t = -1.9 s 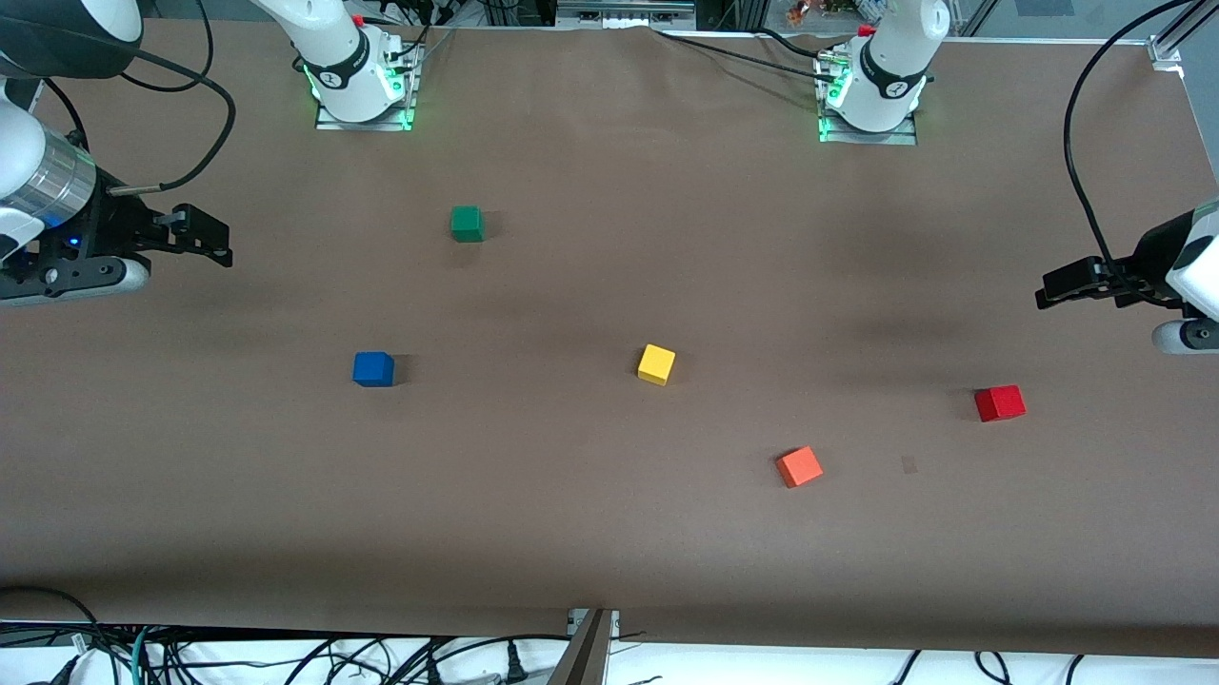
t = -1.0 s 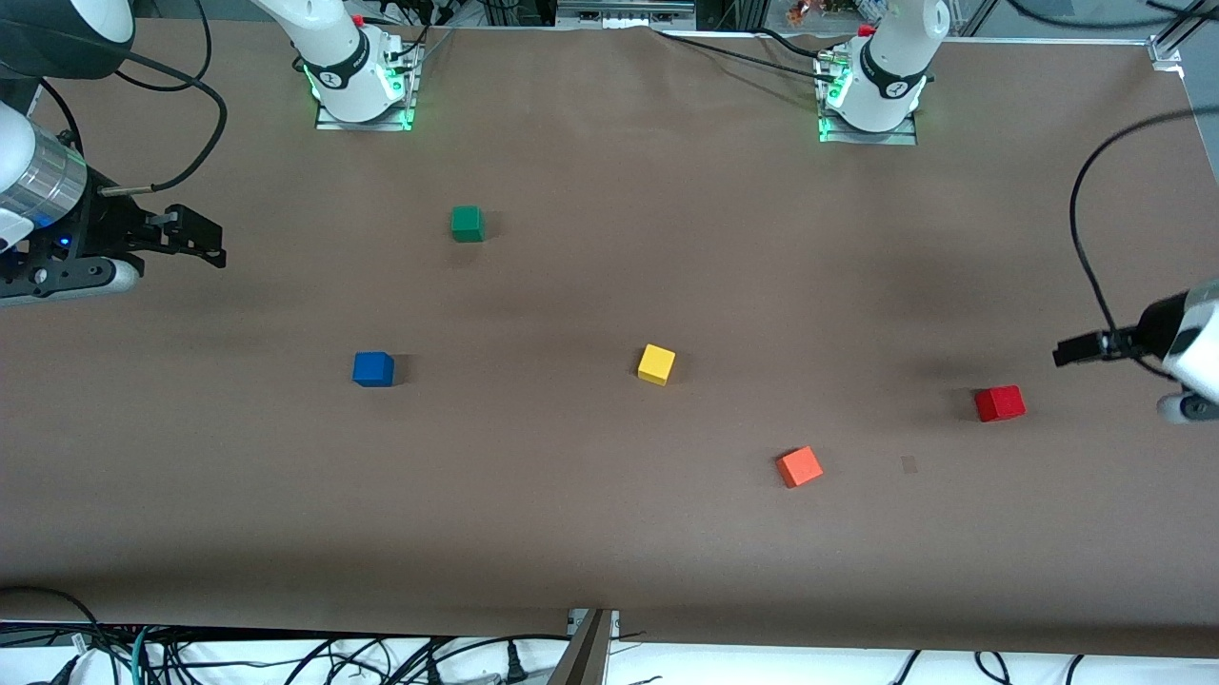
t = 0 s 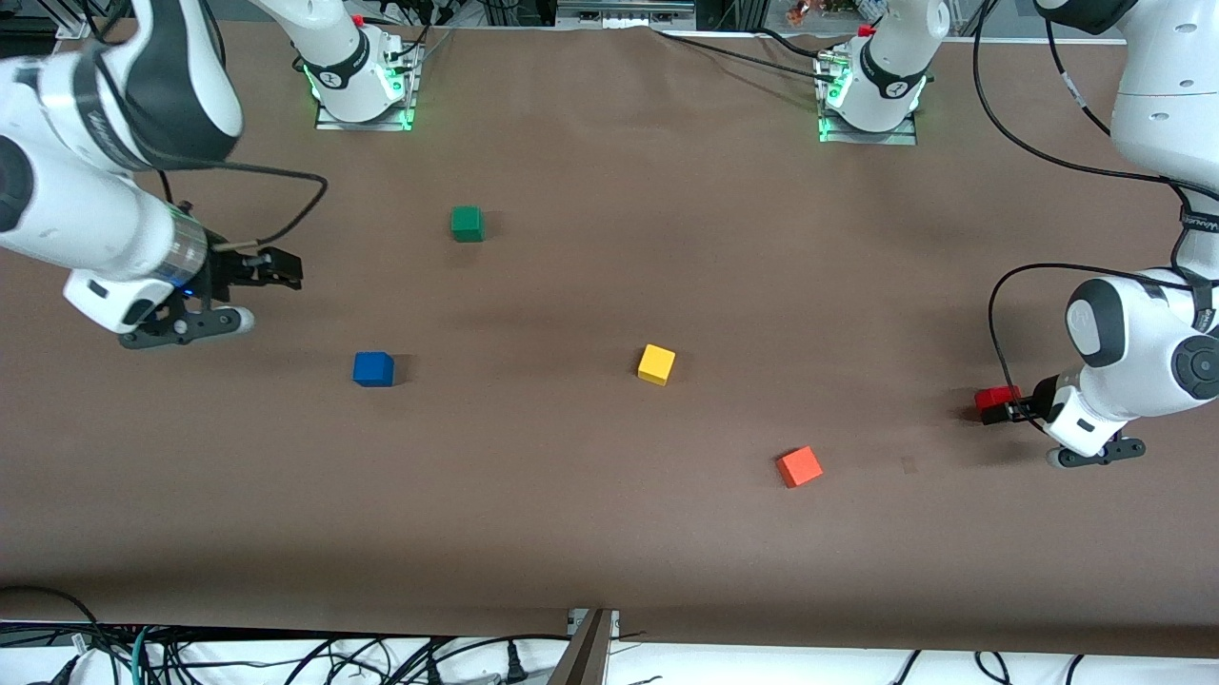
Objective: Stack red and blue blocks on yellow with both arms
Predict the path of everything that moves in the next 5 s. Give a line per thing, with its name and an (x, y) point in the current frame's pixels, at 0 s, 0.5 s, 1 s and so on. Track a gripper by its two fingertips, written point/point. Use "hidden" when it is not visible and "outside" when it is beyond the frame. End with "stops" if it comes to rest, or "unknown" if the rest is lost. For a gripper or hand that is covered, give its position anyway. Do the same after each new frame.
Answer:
red block: (1000, 403) (988, 408) (977, 411) hidden (659, 344) (657, 349) (661, 359) stops
blue block: (373, 369) (373, 369) (373, 369) (373, 369) (373, 369) (373, 369) (363, 366) (365, 366) (373, 363) (390, 355) (458, 335)
robot's left gripper: (985, 419)/(1035, 410) (980, 406)/(1013, 402) (944, 411)/(976, 410) (745, 371)/(779, 371) (641, 332)/(672, 340) (633, 331)/(662, 343) (639, 343)/(667, 355) (640, 353)/(668, 365) (641, 353)/(670, 365) (661, 359)/(715, 375) (871, 424)/(942, 421)
robot's right gripper: (228, 293)/(293, 282) (294, 341)/(349, 333) (352, 388)/(402, 379) (354, 392)/(403, 383) (347, 376)/(395, 369) (357, 377)/(386, 373) (343, 374)/(374, 368) (349, 374)/(381, 367) (355, 371)/(387, 364) (365, 363)/(398, 357) (431, 340)/(465, 340)

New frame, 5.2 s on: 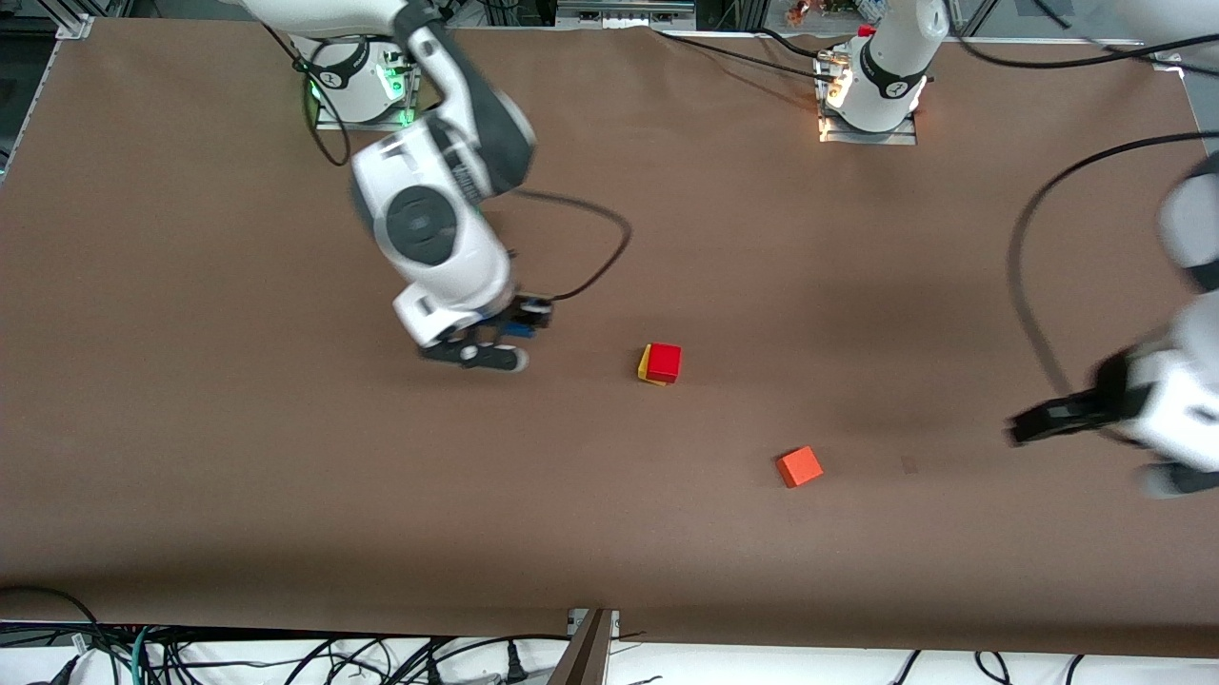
blue block: (514, 322) (572, 337) (629, 352) (656, 360) stops
robot's left gripper: (1018, 436)/(1088, 419) (1044, 391)/(1115, 372) (1020, 352)/(1092, 337) (992, 318)/(1062, 304) stops
robot's right gripper: (497, 321)/(531, 326) (625, 311)/(658, 318) (640, 343)/(673, 347) (637, 361)/(670, 364) (640, 361)/(672, 363) (641, 357)/(678, 360) (620, 353)/(676, 361) (482, 334)/(547, 343) (320, 294)/(389, 295) (222, 274)/(289, 272) (227, 257)/(294, 253)

